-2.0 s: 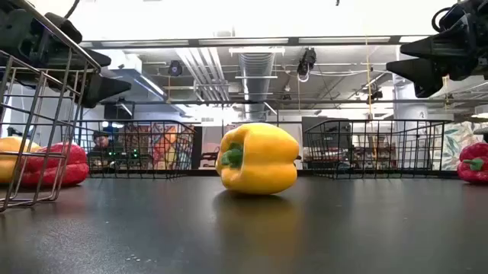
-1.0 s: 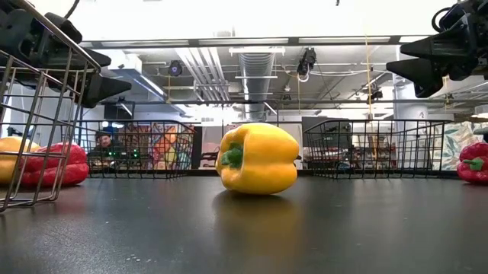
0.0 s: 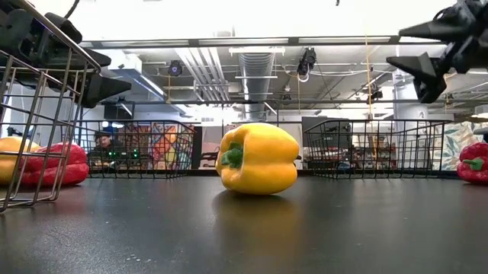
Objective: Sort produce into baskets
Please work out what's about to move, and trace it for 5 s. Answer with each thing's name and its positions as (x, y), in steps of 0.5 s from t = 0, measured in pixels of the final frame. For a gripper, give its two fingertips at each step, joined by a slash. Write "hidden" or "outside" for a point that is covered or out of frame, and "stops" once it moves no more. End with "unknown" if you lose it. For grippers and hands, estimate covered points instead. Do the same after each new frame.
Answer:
yellow bell pepper: (258, 158) (258, 158) (258, 158) (258, 158) (259, 158) (261, 158) (261, 158) (271, 75) (310, 56) (347, 105) (360, 140)
right gripper: (399, 33)/(386, 59) (409, 1)/(388, 35) (384, 16)/(364, 46) (312, 78)/(293, 84) (293, 129)/(262, 122) (288, 153)/(251, 139) (282, 166)/(249, 149) (277, 78)/(273, 71) (302, 56)/(322, 53) (334, 109)/(362, 102) (345, 145)/(375, 139)

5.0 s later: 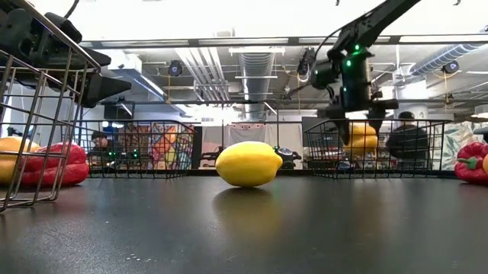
yellow bell pepper: (360, 140) (367, 155) (370, 161) stops
left gripper: (111, 60)/(131, 86) (111, 60)/(131, 86) (111, 60)/(131, 86) (111, 60)/(131, 86) (111, 60)/(131, 86) (111, 60)/(131, 86) (111, 60)/(131, 86) (97, 24)/(122, 36) (108, 0)/(135, 26) (97, 42)/(126, 51) (61, 88)/(93, 77)
right gripper: (345, 145)/(375, 139) (350, 152)/(378, 144) (346, 115)/(373, 114) (360, 41)/(400, 74) (376, 4)/(421, 42) (352, 49)/(374, 51) (312, 70)/(321, 66) (350, 41)/(359, 31) (381, 17)/(390, 3) (397, 25)/(403, 11) (412, 38)/(413, 26)

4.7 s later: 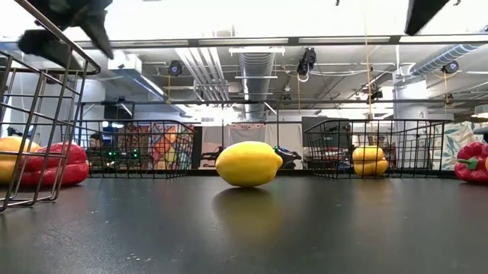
yellow bell pepper: (12, 161) (12, 161) (12, 161) (12, 161) (12, 161) (10, 161) (8, 161) (53, 160) (129, 160) (205, 159) (270, 159)
yellow lemon: (249, 164) (249, 164) (249, 164) (249, 164) (249, 164) (249, 164) (249, 164) (260, 163) (280, 163) (300, 162) (320, 163)
red bell pepper: (54, 165) (54, 165) (54, 165) (54, 165) (54, 165) (53, 165) (50, 164) (95, 164) (170, 164) (233, 164) (246, 164)
left gripper: (80, 70)/(112, 58) (48, 100)/(80, 90) (17, 131)/(47, 122) (8, 139)/(27, 137) (0, 146)/(19, 142) (0, 153)/(10, 147) (0, 155)/(7, 149) (47, 155)/(53, 150) (125, 156)/(131, 151) (203, 156)/(208, 152) (276, 155)/(270, 151)
right gripper: (409, 35)/(412, 19) (415, 41)/(414, 30) (421, 46)/(416, 42) (409, 47)/(403, 42) (409, 47)/(404, 42) (418, 44)/(412, 39) (429, 41)/(422, 36) (433, 40)/(425, 35) (432, 40)/(424, 35) (433, 39)/(425, 34) (446, 38)/(438, 32)

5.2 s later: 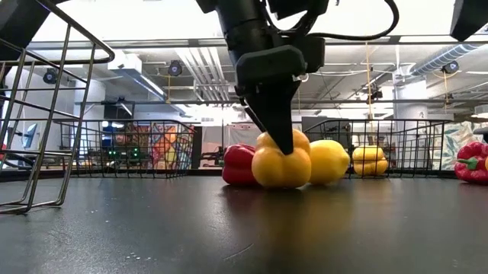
yellow bell pepper: (281, 158) (282, 158) (284, 159) (285, 161) (285, 161) (285, 161) (289, 161) (291, 161) (291, 161) (287, 161) (279, 161)
left gripper: (288, 155)/(281, 151) (287, 147)/(279, 145) (260, 71)/(255, 90) (237, 17)/(234, 52) (233, 51)/(227, 82) (233, 72)/(223, 95) (232, 78)/(222, 100) (231, 82)/(220, 104) stops
right gripper: (460, 41)/(451, 35) (426, 47)/(419, 43) (364, 68)/(366, 49) (309, 89)/(315, 60) (281, 110)/(274, 93) (253, 116)/(262, 111) (274, 132)/(288, 125) (303, 114)/(323, 109) (264, 105)/(310, 114) (252, 133)/(301, 137) (250, 167)/(304, 158)

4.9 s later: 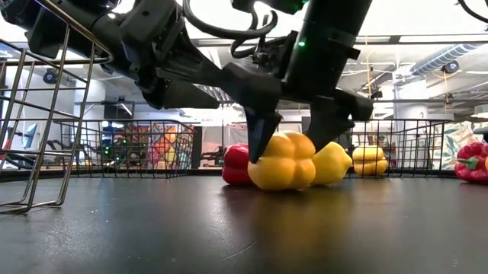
yellow bell pepper: (370, 161) (370, 161) (370, 161) (370, 161) (370, 161) (353, 161) (337, 161) hidden hidden hidden hidden
yellow bell pepper: (282, 161) (266, 161) (316, 74) (352, 85) (385, 119) (382, 132) (378, 145) (373, 150) (368, 156) (367, 160) (368, 161)
black wire basket: (376, 148) (376, 148) (376, 148) (376, 148) (376, 148) (369, 148) (362, 148) stops
right gripper: (253, 162)/(307, 156) (236, 186)/(294, 165) (295, 92)/(340, 77) (336, 101)/(372, 88) (374, 135)/(401, 124) (368, 145)/(397, 137) (363, 155)/(393, 150) (358, 159)/(388, 153) (354, 163)/(383, 156) (352, 160)/(379, 151) (323, 114)/(348, 115)

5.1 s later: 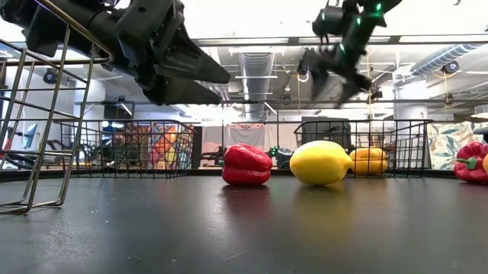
yellow lemon: (320, 162) (320, 162) (320, 162) (320, 162) (320, 162) (317, 139) (310, 100) (190, 62) (149, 100) (138, 127) (133, 136)
left gripper: (230, 78)/(220, 101) (231, 75)/(221, 99) (250, 81)/(239, 102) (304, 75)/(290, 93) (325, 147)/(308, 146) (329, 157)/(313, 148) (326, 120)/(311, 114) (202, 78)/(181, 73) (161, 114)/(137, 109) (149, 142)/(127, 136) (141, 151)/(120, 145)
right gripper: (313, 100)/(338, 106) (296, 56)/(311, 84) (338, 110)/(345, 108) (396, 114)/(390, 108) (437, 87)/(409, 92) (443, 81)/(410, 86) (429, 90)/(399, 86) (411, 116)/(394, 100) (406, 131)/(392, 109) (406, 136)/(392, 114) (406, 137)/(393, 114)

